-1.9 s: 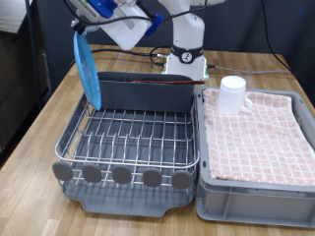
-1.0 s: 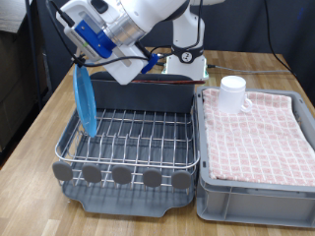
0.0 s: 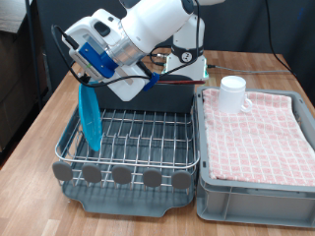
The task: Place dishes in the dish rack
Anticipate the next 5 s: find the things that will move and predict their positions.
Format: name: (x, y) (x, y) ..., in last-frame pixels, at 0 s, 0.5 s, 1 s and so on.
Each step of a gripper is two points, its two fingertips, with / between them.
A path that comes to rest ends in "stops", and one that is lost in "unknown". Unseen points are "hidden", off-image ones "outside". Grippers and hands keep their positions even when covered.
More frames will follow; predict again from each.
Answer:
blue plate: (90, 116) (86, 123) stops
gripper: (82, 82)/(83, 83) (80, 81)/(85, 86) (77, 76)/(100, 95) (76, 64)/(109, 82) (84, 35)/(120, 53) (104, 41)/(141, 55) (144, 40)/(180, 49) (169, 35)/(204, 41) (214, 28)/(246, 29) (227, 27)/(258, 29) (255, 28)/(285, 29)

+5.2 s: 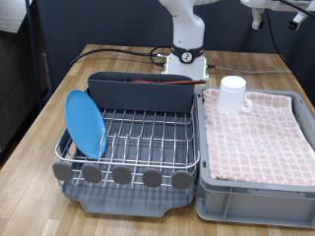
gripper: (258, 28)/(287, 29) (258, 29)/(289, 28) (262, 31)/(291, 30) (246, 43)/(270, 41) (246, 57)/(266, 53) (255, 75)/(273, 68) (252, 91)/(270, 83) (247, 100)/(264, 91) (243, 104)/(259, 95) (240, 106)/(256, 97) (239, 107)/(253, 99)

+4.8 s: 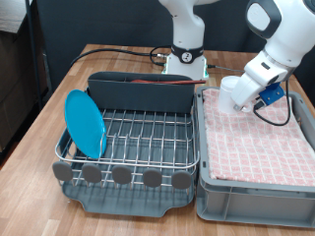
white mug: (233, 95) (233, 95) (233, 94) (234, 89) (235, 83) (232, 83) (225, 88) (219, 96) (212, 105) (206, 116) (200, 130)
gripper: (238, 107)/(254, 98) (241, 106)/(249, 101) (244, 104)/(245, 103) (246, 97)/(248, 97) (246, 89)/(248, 89) (243, 90)/(246, 90) (233, 94)/(236, 95) (233, 103)/(236, 103) (223, 112)/(226, 112) (215, 123)/(219, 124) (206, 138)/(210, 139)

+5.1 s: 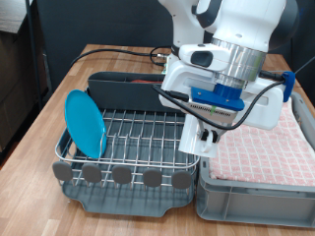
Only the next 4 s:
white mug: (198, 133) (195, 143) (192, 151) (188, 160) (184, 168) (182, 179) (182, 191) stops
gripper: (205, 141)/(209, 142) (200, 152)/(204, 152) (198, 158)/(202, 159) (189, 167)/(193, 168) (185, 176)/(189, 177) (179, 180)/(192, 182) (169, 172)/(207, 175) (174, 153)/(217, 157) (189, 114)/(234, 123)

